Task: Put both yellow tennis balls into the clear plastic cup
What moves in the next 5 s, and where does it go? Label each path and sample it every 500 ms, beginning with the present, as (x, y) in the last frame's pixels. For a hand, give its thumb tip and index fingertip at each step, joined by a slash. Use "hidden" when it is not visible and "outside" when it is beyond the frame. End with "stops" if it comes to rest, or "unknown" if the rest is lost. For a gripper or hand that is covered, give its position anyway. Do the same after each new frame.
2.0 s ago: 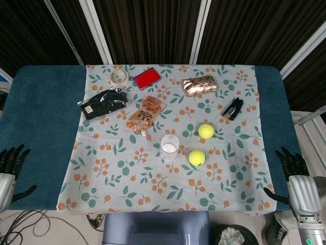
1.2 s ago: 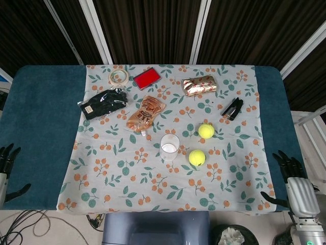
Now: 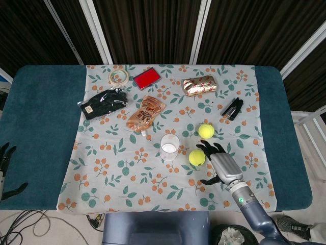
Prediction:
yellow tennis ball: (197, 158) (197, 158) (197, 157) (197, 156) (199, 151) (203, 137) (189, 119) (170, 128) (170, 136) (170, 145) (169, 148)
left robot hand: (28, 183)/(16, 146) (25, 183)/(13, 146) (24, 183)/(12, 146) (23, 183)/(11, 146) (23, 183)/(12, 147) (23, 184)/(13, 148) (23, 184)/(12, 149) stops
right robot hand: (200, 181)/(196, 145) (197, 177)/(193, 145) (193, 175)/(189, 148) (192, 169)/(189, 145) (192, 158)/(190, 139) (196, 145)/(195, 126) (182, 127)/(180, 106) (163, 138)/(159, 116) (164, 146)/(159, 123) (173, 146)/(166, 116) (187, 138)/(184, 107)

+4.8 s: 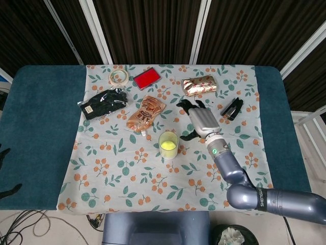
yellow tennis ball: hidden (206, 131) (206, 131) (206, 130) (205, 129) (200, 120) (188, 108) (169, 125) (169, 136) (169, 143) (170, 144)
right robot hand: (180, 137)/(177, 105) (197, 139)/(194, 111) (205, 143)/(201, 119) (205, 141)/(202, 122) (204, 137)/(201, 121) (199, 129)/(197, 112) (187, 118)/(184, 99) (170, 135)/(162, 115) (171, 146)/(163, 127) (174, 152)/(164, 132) (182, 145)/(171, 121)

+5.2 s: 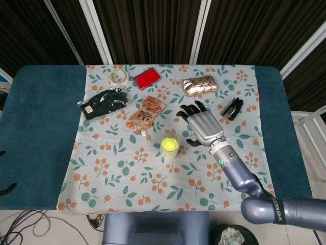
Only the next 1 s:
right robot hand: (187, 140)/(177, 115) (232, 142)/(226, 112) (272, 167)/(278, 136)

